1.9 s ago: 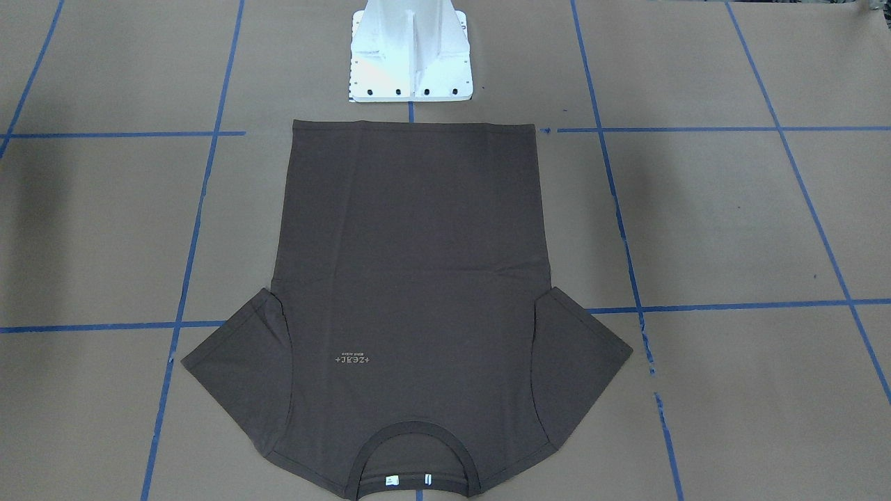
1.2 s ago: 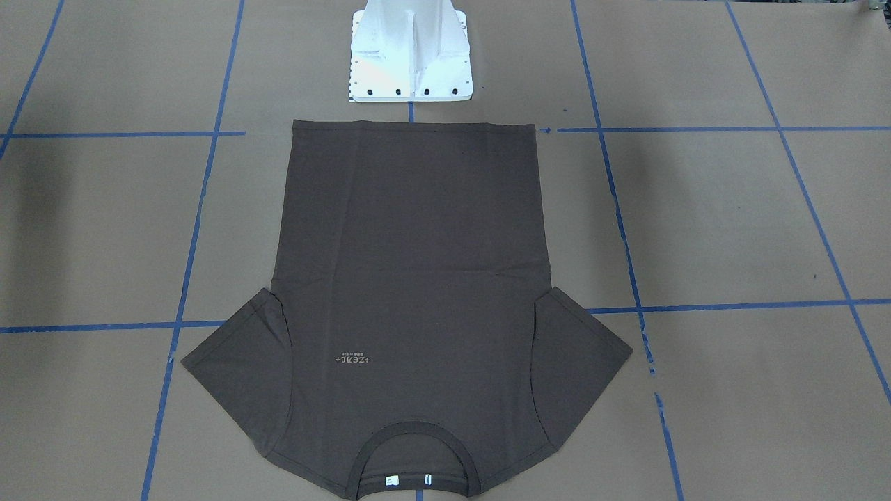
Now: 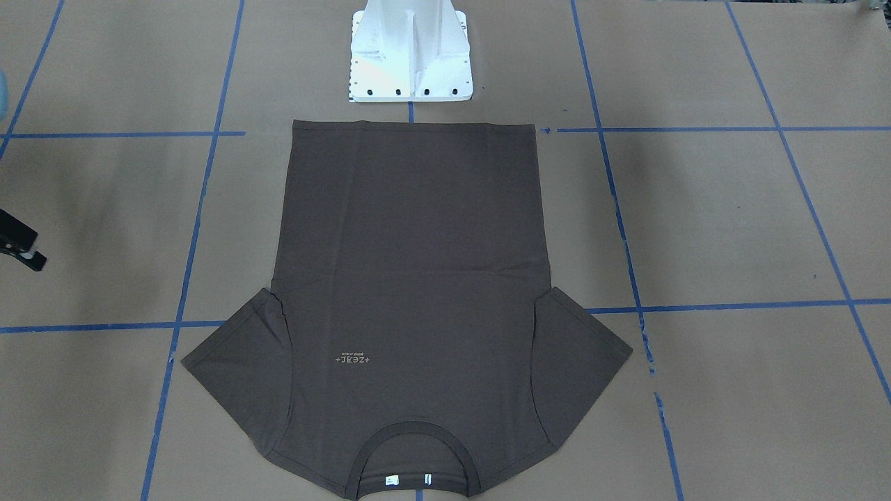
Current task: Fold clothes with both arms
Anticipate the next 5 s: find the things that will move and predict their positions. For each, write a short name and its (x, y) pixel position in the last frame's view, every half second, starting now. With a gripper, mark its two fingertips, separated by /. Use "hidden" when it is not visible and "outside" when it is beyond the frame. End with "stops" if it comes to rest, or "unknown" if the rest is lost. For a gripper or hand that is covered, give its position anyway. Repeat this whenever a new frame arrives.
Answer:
robot's right gripper: (38, 266)/outside (174, 349)/(129, 343) (214, 377)/(174, 369) (210, 376)/(174, 369) (204, 374)/(171, 367) (193, 370)/(193, 370) (193, 366)/(191, 366) (205, 368)/(178, 361) (204, 367)/(174, 359) (196, 366)/(166, 357) (194, 363)/(169, 356)

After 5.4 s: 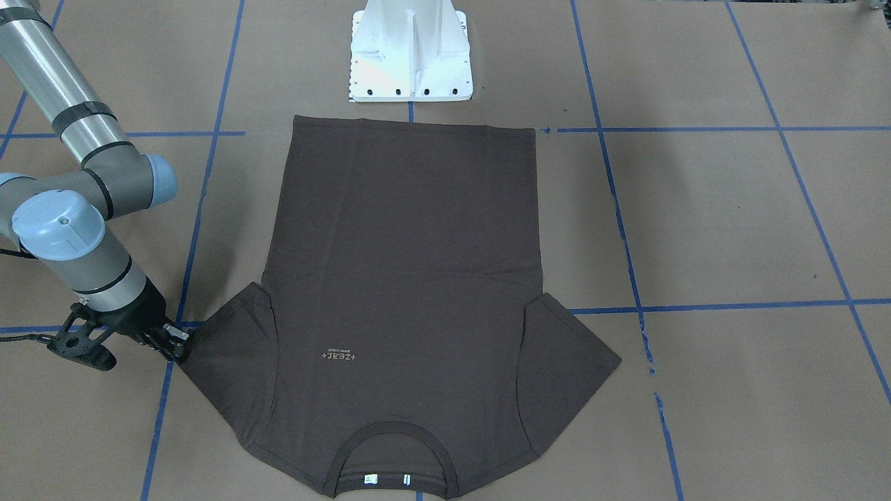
robot's left gripper: outside outside outside outside outside (874, 212)/(820, 187) (726, 284)/(679, 276) (659, 343)/(616, 350) (628, 346)/(592, 354) (626, 354)/(593, 361) (626, 362)/(596, 369)
robot's right gripper: (186, 361)/(174, 357) (186, 357)/(184, 357) (216, 359)/(215, 358) (287, 374)/(285, 374) (344, 379)/(328, 373) (374, 339)/(324, 329) (306, 291)/(258, 286) (267, 284)/(220, 279) stops

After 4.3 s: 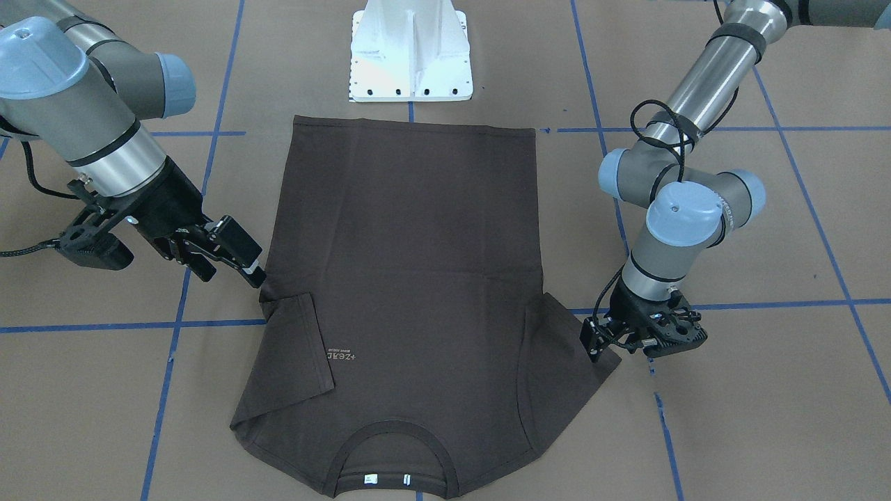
robot's left gripper: (626, 350)/(592, 358) (625, 360)/(595, 367) (627, 363)/(598, 370) (615, 367)/(605, 370) (586, 363)/(585, 363) (507, 353)/(506, 354) (491, 371)/(489, 371) (496, 321)/(463, 327) (517, 270)/(480, 269) stops
robot's right gripper: (261, 284)/(215, 279) (261, 284)/(215, 279) (262, 285)/(215, 280) (262, 284)/(216, 279) (262, 284)/(216, 279) (264, 283)/(217, 278) (266, 282)/(219, 277) (313, 250)/(270, 245) (378, 153)/(339, 148) (341, 136)/(310, 125) (323, 137)/(295, 125)

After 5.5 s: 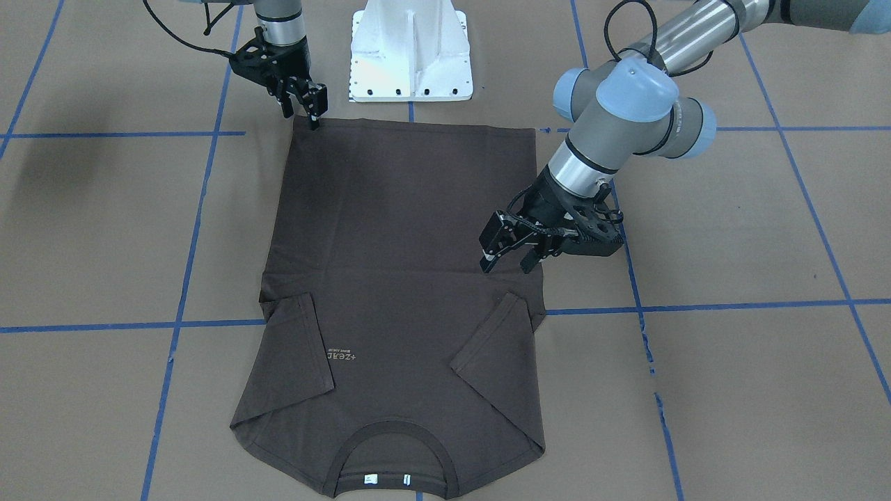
robot's left gripper: (522, 271)/(484, 270) (522, 271)/(485, 270) (522, 271)/(485, 270) (522, 271)/(484, 270) (521, 271)/(484, 270) (521, 271)/(484, 270) (522, 272)/(484, 270) (526, 271)/(489, 270) (533, 208)/(501, 208) (546, 144)/(518, 149) (544, 137)/(519, 144)

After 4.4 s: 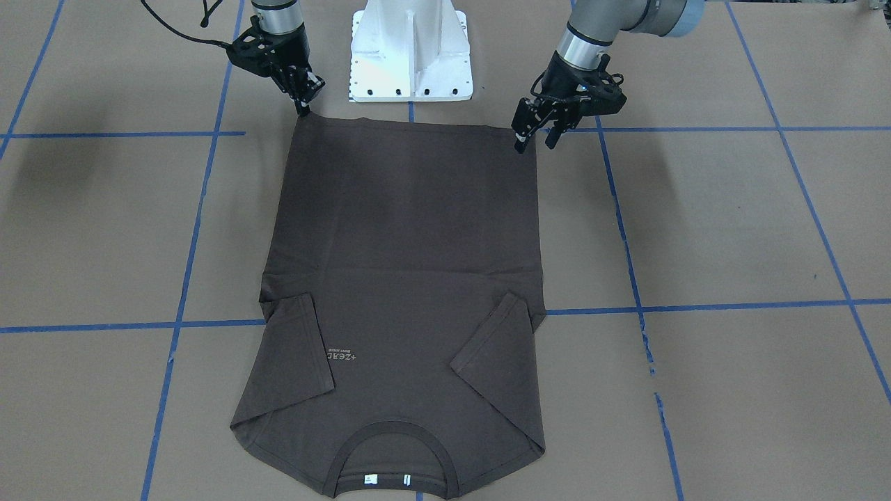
dark brown T-shirt: (400, 308) (400, 308) (400, 308) (400, 308) (400, 304) (400, 300) (401, 289) (407, 262) (410, 291) (414, 316) (415, 322)
robot's left gripper: (546, 150)/(517, 153) (545, 137)/(519, 144) (539, 134)/(515, 140) (538, 132)/(514, 138) (535, 133)/(516, 138) (519, 131)/(519, 131) (501, 94)/(500, 94) (493, 59)/(493, 59) (521, 151)/(520, 151) (557, 257)/(556, 257) (560, 326)/(559, 326)
robot's right gripper: (305, 117)/(304, 117) (304, 117)/(303, 117) (304, 117)/(303, 117) (304, 117)/(303, 117) (303, 118)/(303, 117) (303, 118)/(302, 118) (293, 107)/(292, 106) (279, 87)/(278, 87) (284, 163)/(283, 162) (261, 265)/(260, 265) (260, 349)/(259, 348)

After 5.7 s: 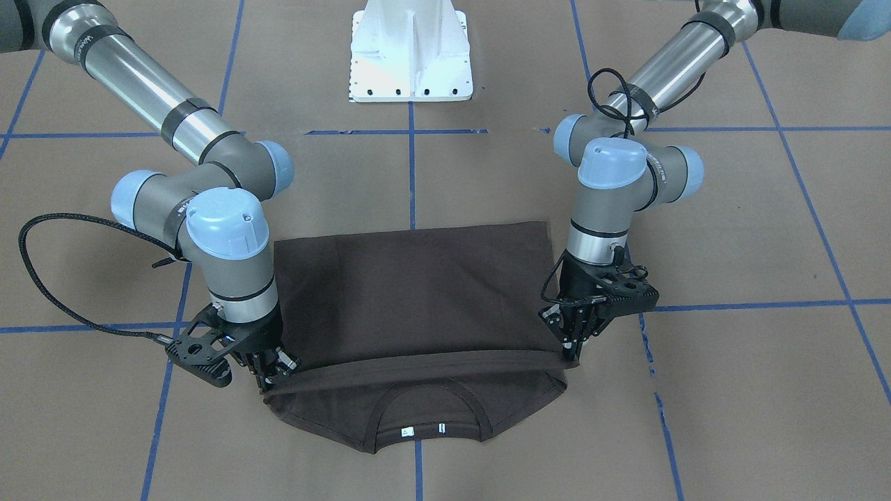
robot's left gripper: (571, 358)/(569, 359) (575, 356)/(559, 359) (574, 331)/(557, 332) (575, 327)/(558, 329) stops
robot's right gripper: (268, 387)/(267, 386) (295, 381)/(273, 370) (314, 287)/(281, 269) (300, 269)/(270, 251) (295, 260)/(267, 242) (281, 248)/(274, 243) (278, 232)/(278, 232) (278, 233)/(278, 232) (297, 251)/(273, 237) (292, 255)/(273, 243) (281, 252)/(280, 251)

